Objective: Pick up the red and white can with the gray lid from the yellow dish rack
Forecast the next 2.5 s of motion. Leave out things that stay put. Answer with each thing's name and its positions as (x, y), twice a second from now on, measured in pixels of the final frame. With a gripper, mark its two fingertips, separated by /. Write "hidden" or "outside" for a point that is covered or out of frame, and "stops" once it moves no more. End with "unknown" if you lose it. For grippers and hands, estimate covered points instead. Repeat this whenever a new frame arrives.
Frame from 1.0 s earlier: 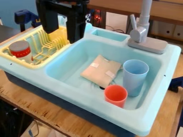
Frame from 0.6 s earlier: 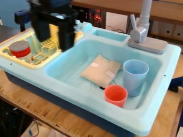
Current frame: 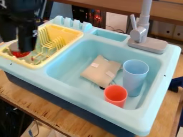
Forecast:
red and white can with gray lid: (22, 53) (22, 53) (24, 53) (29, 52) (36, 48) (38, 48)
black robot gripper: (9, 41)/(26, 51) (0, 45)/(13, 55) (4, 50)/(17, 59) (13, 51)/(25, 59) (23, 51)/(35, 58) (24, 47)/(36, 53)

